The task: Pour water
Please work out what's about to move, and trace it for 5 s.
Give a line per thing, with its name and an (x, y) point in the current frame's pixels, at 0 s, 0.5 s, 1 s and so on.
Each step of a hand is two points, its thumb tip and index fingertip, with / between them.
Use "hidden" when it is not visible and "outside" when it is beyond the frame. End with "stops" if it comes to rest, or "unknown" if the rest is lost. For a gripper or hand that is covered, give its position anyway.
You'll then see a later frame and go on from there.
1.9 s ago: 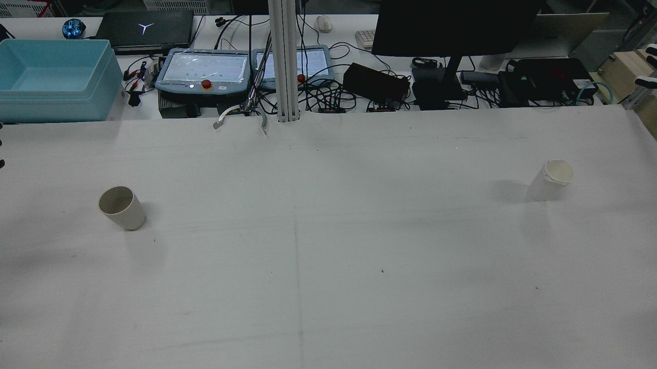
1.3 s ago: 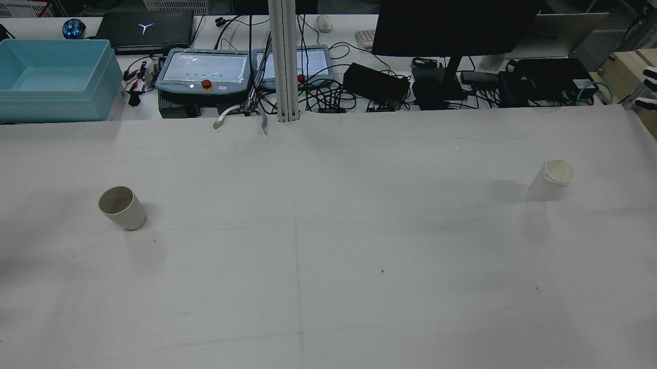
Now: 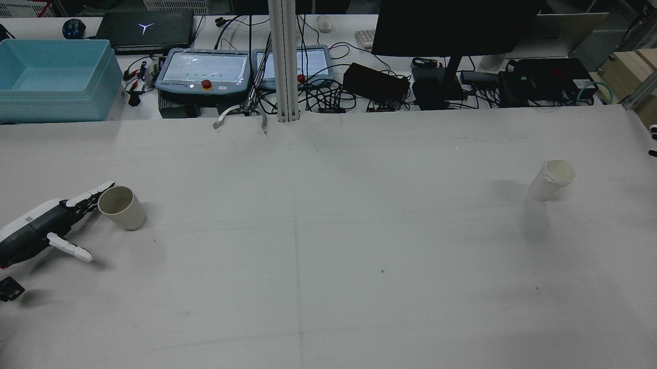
beige paper cup: (122, 208) (127, 206) (134, 203) (134, 202) (127, 199) (120, 194) (116, 191) (112, 192) (104, 194) (95, 195) (86, 198)
left robot hand: (91, 258)/(113, 182) (117, 249)/(137, 176) (138, 239)/(156, 169) (140, 236)/(156, 190) (140, 234)/(148, 190) (140, 216)/(141, 186) (140, 207)/(139, 183) (136, 208)/(135, 184) (128, 209)/(127, 185) (120, 210)/(117, 187) (111, 213)/(109, 189)
right robot hand: outside outside outside outside outside outside (617, 167)/(608, 146) (601, 180)/(587, 145) (579, 187)/(569, 145) (559, 190)/(555, 147) (546, 192)/(544, 151)

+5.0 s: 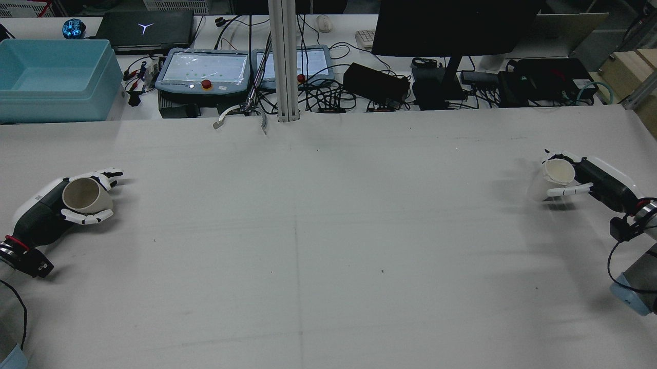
beige paper cup: (87, 198) (71, 203) (117, 202) (169, 199) (221, 196) (243, 192) (259, 188) (255, 186) (238, 185) (221, 185) (146, 198)
white paper cup: (551, 179) (542, 174) (544, 128) (547, 77) (551, 27) (476, 48) (383, 87) (368, 100) (402, 96) (436, 93) (536, 115)
left robot hand: (112, 212)/(110, 189) (97, 217)/(95, 193) (140, 218)/(140, 194) (189, 219)/(191, 194) (238, 219)/(243, 195) (259, 217)/(265, 192) (274, 213)/(280, 189) (270, 211)/(276, 188) (254, 210)/(260, 188) (239, 208)/(244, 189) (167, 221)/(171, 197)
right robot hand: (547, 193)/(545, 151) (529, 184)/(535, 156) (527, 135)/(533, 111) (526, 82)/(532, 61) (525, 28)/(531, 10) (452, 57)/(451, 28) (363, 105)/(353, 61) (348, 120)/(339, 72) (380, 114)/(377, 70) (413, 108)/(415, 68) (516, 119)/(520, 90)

